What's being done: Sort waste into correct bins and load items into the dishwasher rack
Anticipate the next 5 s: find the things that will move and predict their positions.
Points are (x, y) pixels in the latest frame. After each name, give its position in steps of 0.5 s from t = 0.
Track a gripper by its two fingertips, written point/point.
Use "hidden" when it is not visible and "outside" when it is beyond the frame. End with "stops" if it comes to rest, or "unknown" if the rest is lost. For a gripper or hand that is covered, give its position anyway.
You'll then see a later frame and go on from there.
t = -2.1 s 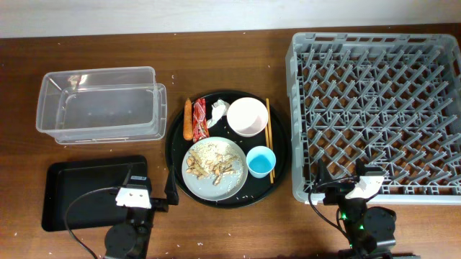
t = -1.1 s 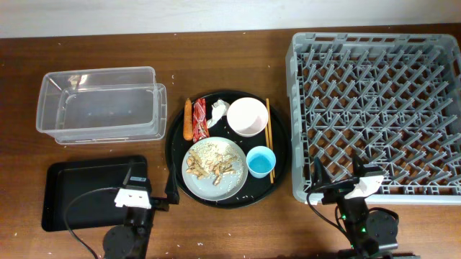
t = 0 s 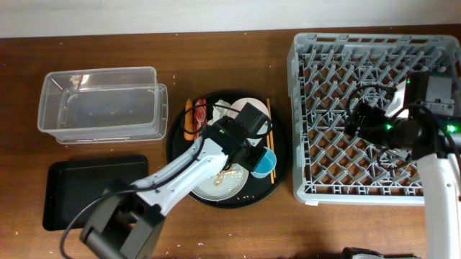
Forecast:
blue cup: (262, 162) (241, 90) (256, 100) (316, 97) (397, 141) (401, 158) (402, 160) (402, 160) hidden hidden (402, 160)
pink bowl: (248, 117) (248, 117) (248, 117) (248, 117) (248, 117) (248, 117) (257, 109) (278, 97) (385, 81) (371, 91) (342, 101)
left gripper: (264, 153)/(256, 162) (226, 80)/(224, 94) (236, 87)/(233, 102) (248, 93)/(247, 96) (243, 90)/(242, 93) (227, 96)/(226, 110) (192, 105)/(191, 132) (155, 114)/(155, 151) stops
right gripper: (347, 129)/(358, 105) (300, 117)/(306, 110) (266, 117)/(271, 86) (317, 109)/(331, 89) (392, 135)/(410, 139) (327, 126)/(335, 119) (288, 112)/(292, 99) (288, 100)/(294, 95) (388, 65)/(395, 69) (371, 91)/(379, 88) (291, 115)/(300, 113)

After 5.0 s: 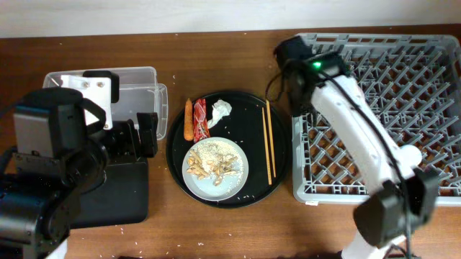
wooden chopstick: (271, 138) (271, 138) (283, 128) (308, 106) (307, 112) (307, 117) stops
wooden chopstick: (267, 145) (267, 145) (267, 145) (269, 144) (286, 131) (303, 119) (312, 115) (307, 122) stops
left gripper: (155, 114)/(155, 151) (155, 114)/(155, 151) (155, 114)/(155, 151) (155, 114)/(155, 151) (155, 114)/(155, 151) (155, 114)/(155, 151) (155, 114)/(155, 151) (155, 114)/(155, 151) (155, 114)/(155, 151) (162, 110)/(162, 146) (196, 99)/(198, 122)
right gripper: (294, 113)/(303, 112) (260, 134)/(274, 132) (280, 123)/(287, 123) (306, 103)/(312, 103) (307, 106)/(314, 106) (309, 109)/(315, 109) (316, 120)/(321, 114) (332, 143)/(335, 123) (327, 143)/(370, 135) (308, 161)/(347, 154) (308, 161)/(347, 154)

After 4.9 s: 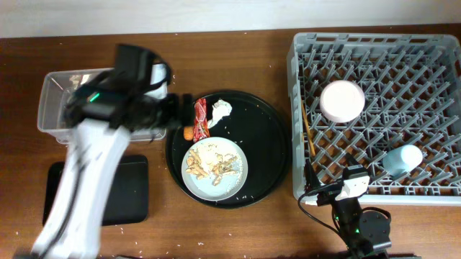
crumpled white tissue: (218, 112) (218, 112) (119, 94) (117, 114) stops
red wrapper: (200, 119) (200, 119) (203, 119) (203, 119) (207, 121) (130, 97) (138, 106) stops
orange carrot: (188, 120) (188, 120) (188, 120) (188, 120) (188, 120) (188, 120) (188, 120) (182, 113) (153, 149) (124, 184) (124, 184)
left gripper: (192, 96)/(192, 124) (212, 112)/(225, 116) (115, 89)/(122, 89) (192, 111)/(209, 112) (203, 121)/(215, 122) (124, 92)/(131, 92) (181, 121)/(200, 121) (175, 118)/(190, 118) (180, 126)/(187, 137) (186, 133)/(184, 157) (241, 184)/(246, 189)

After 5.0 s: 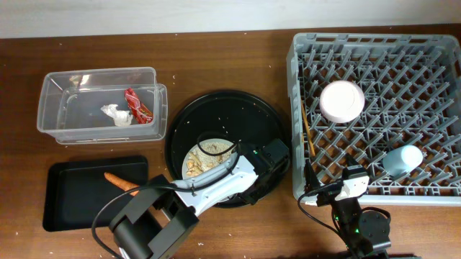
grey plate: (215, 170) (207, 155) (159, 146) (131, 186) (122, 172) (120, 170) (233, 107) (316, 93) (318, 113) stops
rice and food scraps: (212, 165) (203, 151) (154, 149) (124, 198) (112, 201) (111, 201) (108, 201) stops
left gripper: (241, 184)/(246, 189) (233, 167)/(239, 172) (186, 152)/(192, 156) (152, 178)/(156, 183) (137, 169)/(131, 183) (137, 166)/(130, 178) (238, 109)/(232, 116) (257, 104)/(256, 119) (128, 149)/(134, 183) (121, 160)/(141, 188) (125, 165)/(169, 171)

